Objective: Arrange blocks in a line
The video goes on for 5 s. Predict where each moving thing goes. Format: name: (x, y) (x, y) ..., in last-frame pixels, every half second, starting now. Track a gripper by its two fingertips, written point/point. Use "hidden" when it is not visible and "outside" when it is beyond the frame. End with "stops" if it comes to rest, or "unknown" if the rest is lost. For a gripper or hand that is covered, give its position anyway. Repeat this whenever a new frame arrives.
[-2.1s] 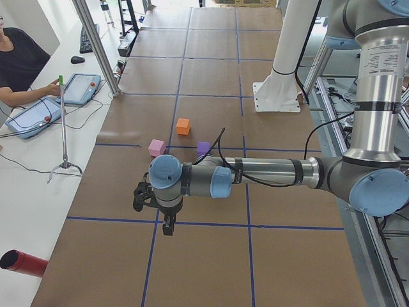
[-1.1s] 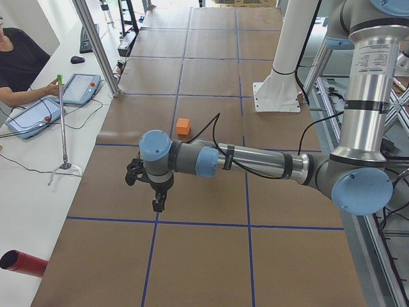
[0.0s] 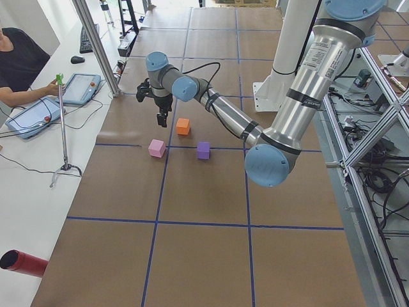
orange cube: (183, 127) (183, 127) (183, 127) (183, 127) (183, 127) (183, 127) (183, 127) (181, 124) (178, 121) (175, 122) (174, 130)
robot's left gripper: (164, 127)/(169, 113) (172, 126)/(177, 113) (178, 125)/(183, 113) (179, 128)/(184, 116) (180, 129)/(184, 117) (179, 129)/(183, 117) (181, 130)/(184, 119) (182, 132)/(185, 120) (180, 130)/(182, 122) (173, 120)/(176, 112) (171, 132)/(174, 124)

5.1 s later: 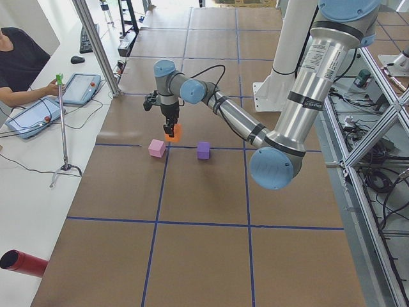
orange cube: (173, 132) (176, 138) (180, 144) (181, 148) (181, 150) (181, 151) (181, 151) (181, 151) hidden hidden hidden
robot's left gripper: (172, 137)/(175, 129) (170, 147)/(173, 139) (177, 149)/(179, 141) (180, 152)/(182, 144) (180, 155)/(182, 147) (178, 157)/(182, 143) (175, 155)/(179, 142) (160, 153)/(166, 138) (148, 181)/(157, 164) (154, 222)/(164, 201) (168, 242)/(176, 219)

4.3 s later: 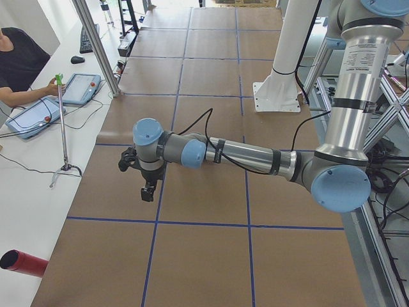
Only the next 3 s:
robot's left gripper: (152, 208)/(161, 188) (162, 235)/(171, 212) (172, 248)/(178, 224) (173, 236)/(178, 211) (176, 232)/(181, 208) stops

